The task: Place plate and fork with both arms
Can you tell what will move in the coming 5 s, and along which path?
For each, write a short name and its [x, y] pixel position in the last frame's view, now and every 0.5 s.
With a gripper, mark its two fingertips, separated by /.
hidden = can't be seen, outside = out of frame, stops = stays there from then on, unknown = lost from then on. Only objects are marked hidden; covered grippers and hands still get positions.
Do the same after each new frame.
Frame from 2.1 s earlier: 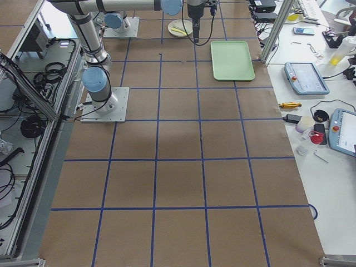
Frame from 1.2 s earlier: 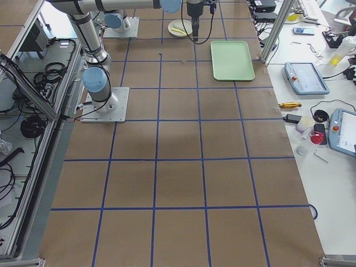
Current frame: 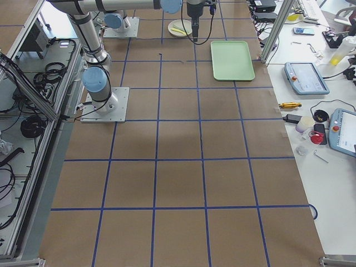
cream round plate: [180, 28] [180, 28] [180, 28] [180, 28] [180, 28] [180, 28] [180, 28] [191, 30] [208, 34] [222, 38] [230, 46]
yellow plastic fork: [179, 31] [179, 31] [179, 31] [179, 31] [179, 31] [179, 31] [179, 31] [190, 33] [207, 37] [222, 42] [230, 50]
pale green spoon: [180, 28] [180, 28] [180, 28] [180, 28] [180, 28] [180, 28] [180, 28] [191, 30] [207, 34] [221, 39] [229, 47]
robot's left gripper: outside outside outside [181, 3]/[180, 8] [179, 14]/[178, 18] [180, 19]/[179, 22] [180, 20]/[180, 20] [187, 21]/[187, 21] [199, 23]/[199, 24] [214, 33]/[214, 33] [225, 44]/[225, 44]

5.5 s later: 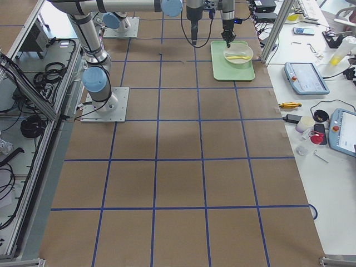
robot's left gripper: [228, 48]/[229, 48] [228, 49]/[229, 49] [224, 44]/[229, 46] [212, 25]/[216, 30] [197, 8]/[200, 14] outside/[194, 0] outside outside outside stops
robot's right gripper: [195, 34]/[194, 45] [195, 34]/[194, 45] [195, 34]/[194, 45] [195, 34]/[194, 45] [195, 34]/[194, 45] [195, 34]/[194, 45] [195, 37]/[195, 47] [205, 40]/[206, 49] [229, 45]/[229, 55] [232, 48]/[232, 57] [233, 51]/[232, 57]

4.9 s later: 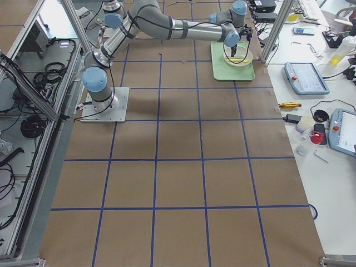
robot's right gripper: [232, 51]/[232, 57] [233, 52]/[233, 58] [234, 55]/[234, 59] stops

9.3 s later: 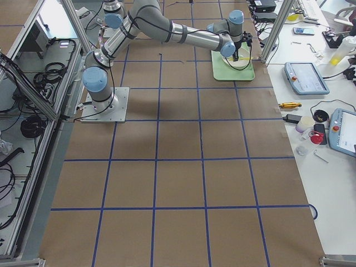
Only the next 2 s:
yellow plastic fork: [240, 58] [241, 68] [239, 72] stops
robot's right gripper: [234, 61]/[235, 62] [235, 70]/[235, 72] [232, 70]/[233, 76] [222, 63]/[224, 73] [209, 53]/[210, 64]

